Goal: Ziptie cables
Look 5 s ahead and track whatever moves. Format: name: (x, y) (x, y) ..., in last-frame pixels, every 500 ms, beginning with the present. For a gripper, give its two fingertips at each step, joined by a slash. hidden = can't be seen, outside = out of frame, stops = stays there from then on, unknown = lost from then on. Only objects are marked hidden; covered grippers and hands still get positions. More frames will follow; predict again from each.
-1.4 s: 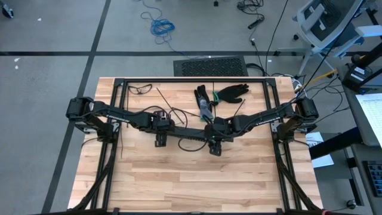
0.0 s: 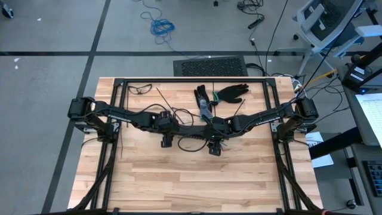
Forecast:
robot's left gripper: (173, 126)/(174, 136) (173, 125)/(173, 139) (175, 115)/(178, 129) (175, 100)/(179, 117) (164, 106)/(166, 118) (155, 111)/(156, 122) (155, 110)/(156, 121) (158, 110)/(160, 121) (161, 114)/(163, 126) (160, 129)/(161, 136) (157, 139)/(157, 146)
robot's right gripper: (207, 145)/(209, 135) (207, 145)/(209, 135) (207, 144)/(209, 134) (219, 130)/(222, 120) (216, 111)/(221, 101) (217, 108)/(223, 98) (219, 108)/(224, 98) (219, 108)/(224, 98) (219, 108)/(224, 98) (219, 113)/(224, 103) (221, 136)/(225, 128)

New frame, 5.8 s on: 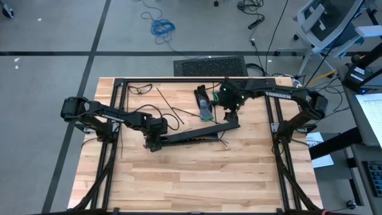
flat black duct cover: (201, 132) (202, 131) (202, 131) (202, 132) (204, 132) (205, 130) (210, 125) (213, 123) (214, 123) (216, 128) (220, 136)
robot's left gripper: (158, 138)/(159, 145) (159, 138)/(160, 145) (159, 137)/(161, 144) (159, 137)/(161, 144) (159, 137)/(161, 144) (159, 137)/(161, 144) (160, 137)/(161, 144) (165, 122)/(167, 129) (168, 114)/(170, 121) (167, 109)/(169, 116) (174, 108)/(176, 116)
robot's right gripper: (224, 119)/(224, 111) (224, 128)/(223, 119) (223, 131)/(220, 121) (224, 134)/(221, 126) (224, 134)/(221, 128) (226, 133)/(223, 127) (227, 128)/(225, 121) (234, 126)/(232, 118) (233, 129)/(232, 120) (235, 135)/(236, 126) (238, 141)/(238, 132)

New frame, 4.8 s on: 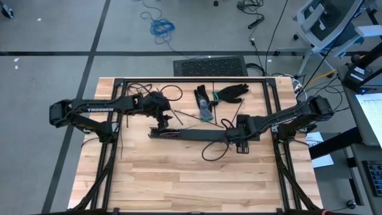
robot's left gripper: (170, 110)/(172, 117) (176, 105)/(178, 112) (177, 105)/(179, 113) (178, 107)/(180, 114) (177, 106)/(180, 113) (177, 106)/(180, 113) (177, 106)/(180, 114) (181, 124)/(183, 131) (185, 127)/(186, 134) (188, 133)/(188, 133) (189, 135)/(189, 135)

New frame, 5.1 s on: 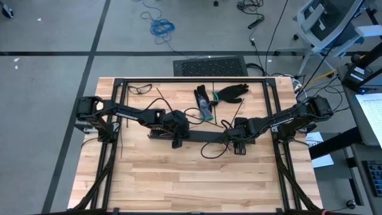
robot's left gripper: (189, 135)/(189, 135) (189, 135)/(189, 135) (189, 135)/(189, 135) (190, 135)/(190, 135) (190, 134)/(190, 134) (190, 134)/(190, 134) (190, 134)/(190, 134) (195, 121)/(195, 122) (161, 114)/(161, 116) (167, 124)/(164, 132) (165, 125)/(165, 134)
robot's right gripper: (235, 143)/(236, 134) (236, 143)/(236, 133) (236, 142)/(236, 133) (236, 147)/(236, 137) (238, 146)/(236, 133) (230, 139)/(229, 125) (227, 136)/(227, 122) (225, 135)/(225, 120) (223, 141)/(225, 127) stops

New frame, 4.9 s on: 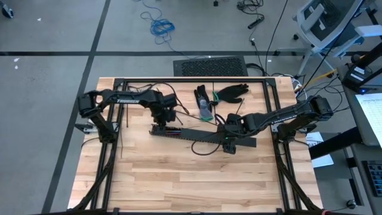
flat black duct cover: (218, 139) (218, 138) (217, 138) (217, 138) (217, 138) (218, 136) (219, 133) (220, 129) stops
robot's left gripper: (165, 126)/(164, 134) (163, 128)/(163, 138) (162, 124)/(162, 135) (159, 131)/(159, 142) (162, 132)/(162, 142) (163, 129)/(164, 139) (163, 129)/(164, 139) (166, 129)/(168, 139) stops
robot's right gripper: (223, 143)/(225, 129) (224, 143)/(227, 129) (224, 141)/(226, 127) (224, 141)/(226, 127) (225, 141)/(227, 126) (228, 141)/(229, 127) (222, 138)/(226, 126) (216, 123)/(216, 123) (210, 129)/(210, 129) (206, 130)/(206, 130) (208, 123)/(208, 123)

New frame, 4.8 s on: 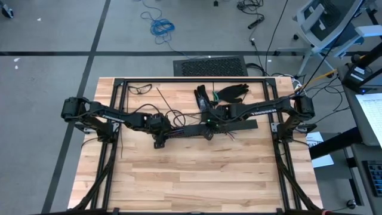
robot's right gripper: (207, 125)/(207, 125) (207, 125)/(207, 125) (206, 126)/(206, 126) (203, 127)/(203, 127) (196, 125)/(196, 125) (208, 130)/(208, 130) (208, 131)/(208, 131) (206, 130)/(206, 130) (212, 129)/(212, 129) (212, 129)/(212, 129) (206, 132)/(206, 132)

